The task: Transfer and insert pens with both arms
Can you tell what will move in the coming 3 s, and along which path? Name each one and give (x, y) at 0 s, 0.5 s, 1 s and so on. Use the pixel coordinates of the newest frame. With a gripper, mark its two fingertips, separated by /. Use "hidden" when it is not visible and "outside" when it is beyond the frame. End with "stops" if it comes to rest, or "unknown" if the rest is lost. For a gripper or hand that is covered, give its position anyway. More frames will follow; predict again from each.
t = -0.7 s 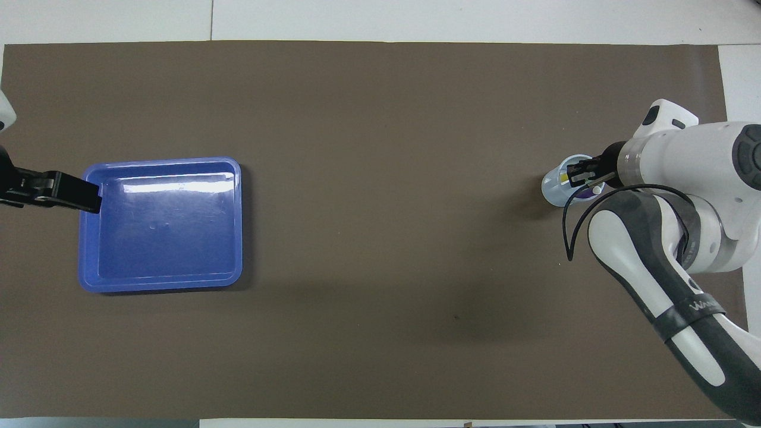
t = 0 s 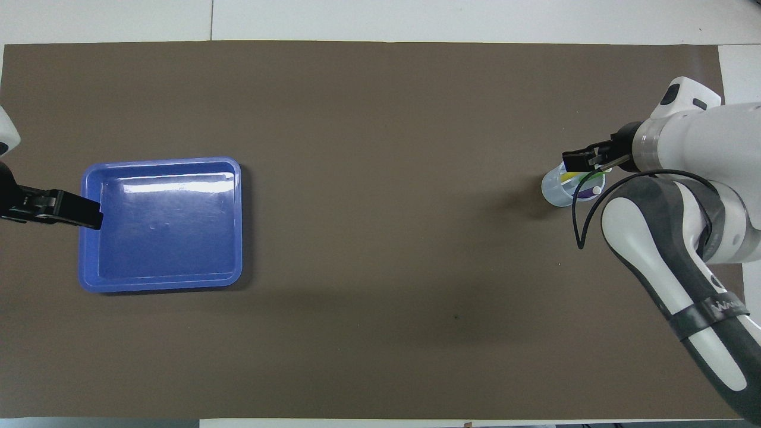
robot's right gripper: (614, 139)/(570, 156) (672, 144)/(615, 151) (693, 169)/(629, 174) (695, 169)/(631, 174) (712, 173)/(647, 176) stops

